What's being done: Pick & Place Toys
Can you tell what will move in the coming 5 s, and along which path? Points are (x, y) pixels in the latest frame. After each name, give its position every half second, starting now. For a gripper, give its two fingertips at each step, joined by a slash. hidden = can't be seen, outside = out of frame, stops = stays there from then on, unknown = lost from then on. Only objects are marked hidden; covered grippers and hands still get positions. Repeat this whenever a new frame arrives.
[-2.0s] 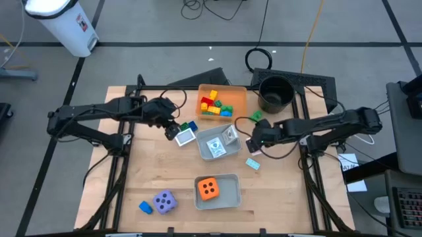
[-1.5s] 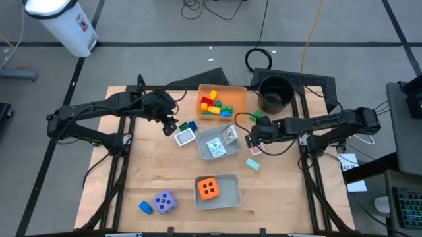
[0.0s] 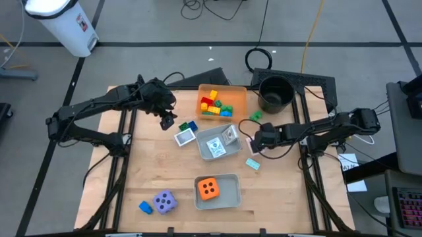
red playing card box: (255, 145) (260, 142) (262, 138) (262, 138) (262, 139) (262, 139) (262, 138) (257, 133) (248, 132) (247, 138) (252, 144)
robot's left gripper: (174, 109)/(178, 117) (174, 108)/(177, 115) (173, 107)/(177, 114) (175, 105)/(178, 113) (175, 106)/(179, 114) (175, 106)/(179, 113) (175, 106)/(179, 114) (176, 106)/(179, 113) (199, 107)/(199, 115) (230, 121)/(227, 130) (244, 131)/(240, 141)
robot's right gripper: (254, 146)/(267, 142) (266, 142)/(278, 137) (265, 133)/(277, 131) (256, 137)/(268, 134) (257, 140)/(269, 135) (256, 139)/(268, 135) (256, 140)/(267, 136) (254, 136)/(264, 133) (243, 129)/(246, 126) (243, 141)/(239, 139) (251, 145)/(243, 144)

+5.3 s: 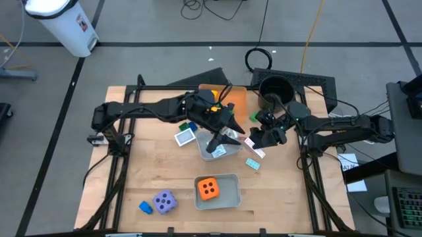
red playing card box: (255, 147) (257, 149) (252, 148) (239, 143) (225, 138) (220, 138) (221, 140) (222, 142) stops
robot's left gripper: (245, 134)/(241, 145) (249, 139)/(246, 147) (249, 142)/(247, 145) (237, 132)/(236, 136) (215, 124)/(215, 127) (219, 135)/(220, 137) (221, 136)/(222, 138) (221, 133)/(222, 136) (220, 125)/(223, 129) (201, 99)/(204, 106) (174, 108)/(179, 115)
robot's right gripper: (253, 147)/(244, 146) (256, 148)/(246, 148) (256, 149)/(246, 148) (254, 132)/(243, 131) (253, 118)/(243, 117) (247, 119)/(242, 116) (242, 109)/(241, 105) stops

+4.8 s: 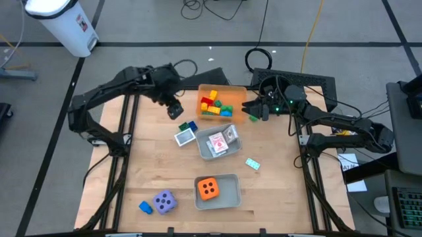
green toy brick: (184, 126) hidden hidden (184, 126) hidden hidden hidden hidden hidden hidden (221, 96)
robot's left gripper: (177, 100)/(182, 107) (177, 117)/(182, 123) (178, 118)/(184, 123) (179, 120)/(185, 127) (180, 118)/(187, 127) (178, 119)/(186, 128) (178, 119)/(184, 125) (180, 121)/(183, 124) (182, 114)/(185, 117) (204, 84)/(206, 86) (223, 97)/(223, 99)
robot's right gripper: (242, 108)/(242, 104) (242, 108)/(242, 104) (241, 106)/(242, 102) (241, 108)/(242, 104) (241, 108)/(242, 104) (241, 108)/(242, 104) (241, 108)/(242, 104) (241, 108)/(242, 104) (241, 107)/(242, 104) (236, 110)/(234, 107) (229, 111)/(227, 107)

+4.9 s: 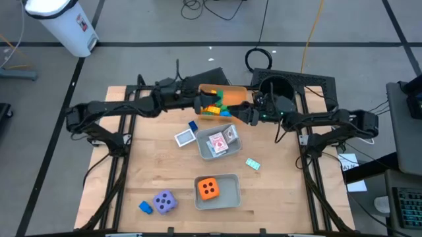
green toy brick: (220, 95) (227, 100) (233, 105) (233, 104) (233, 104) (229, 98) (226, 92) (221, 88) (222, 93) (223, 97) (225, 100)
robot's left gripper: (219, 95)/(220, 97) (232, 104)/(233, 106) (233, 106)/(234, 108) (233, 107)/(234, 109) (233, 107)/(234, 110) (230, 97)/(231, 100) (216, 80)/(216, 83) (192, 61)/(191, 68) (191, 71)/(188, 78) (191, 74)/(188, 81) (191, 76)/(189, 82)
robot's right gripper: (229, 111)/(227, 107) (230, 111)/(227, 107) (230, 111)/(227, 107) (229, 110)/(228, 108) (229, 110)/(228, 108) (231, 106)/(230, 104) (226, 103)/(228, 100) (221, 94)/(223, 91) (225, 100)/(228, 97) (229, 99)/(232, 96) (229, 99)/(232, 95)

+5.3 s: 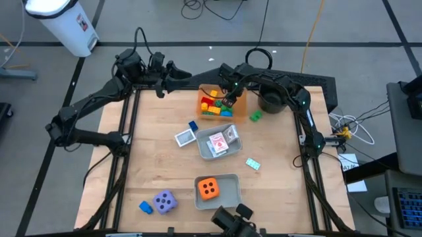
robot's left gripper: (191, 76)/(189, 82) (191, 76)/(189, 82) (191, 76)/(189, 83) (189, 94)/(188, 100) (179, 115)/(181, 123) (165, 138)/(168, 146) (163, 162)/(168, 170) (158, 185)/(165, 193) (161, 202)/(166, 209) (160, 205)/(162, 210) (164, 200)/(166, 205)
robot's right gripper: (231, 102)/(234, 98) (232, 104)/(235, 100) (231, 102)/(235, 97) (224, 91)/(229, 85) (228, 108)/(232, 99) (237, 123)/(241, 115) (232, 138)/(234, 130) (234, 165)/(234, 156) stops

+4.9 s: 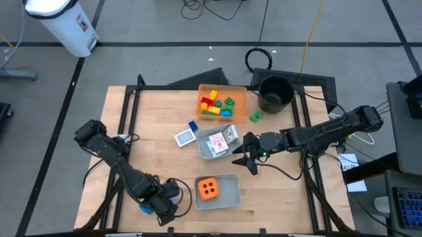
purple foam die: (165, 201) (164, 201) (163, 199) (164, 199) (166, 200) (166, 200) (167, 199) (168, 197) (170, 189) (185, 178) (215, 172)
robot's left gripper: (163, 201)/(165, 206) (162, 199)/(166, 207) (162, 191)/(171, 209) (156, 195)/(166, 211) (158, 195)/(167, 211) (159, 192)/(168, 209) (159, 188)/(168, 204) (160, 188)/(168, 202) (159, 183)/(168, 195) (176, 172)/(184, 183) (207, 163)/(211, 177)
robot's right gripper: (232, 162)/(232, 154) (232, 163)/(233, 153) (231, 158)/(232, 149) (231, 156)/(231, 147) (231, 156)/(231, 147) (230, 156)/(231, 147) (230, 156)/(231, 147) (230, 156)/(231, 147) (230, 156)/(231, 147) (231, 155)/(232, 147) (244, 145)/(247, 136)

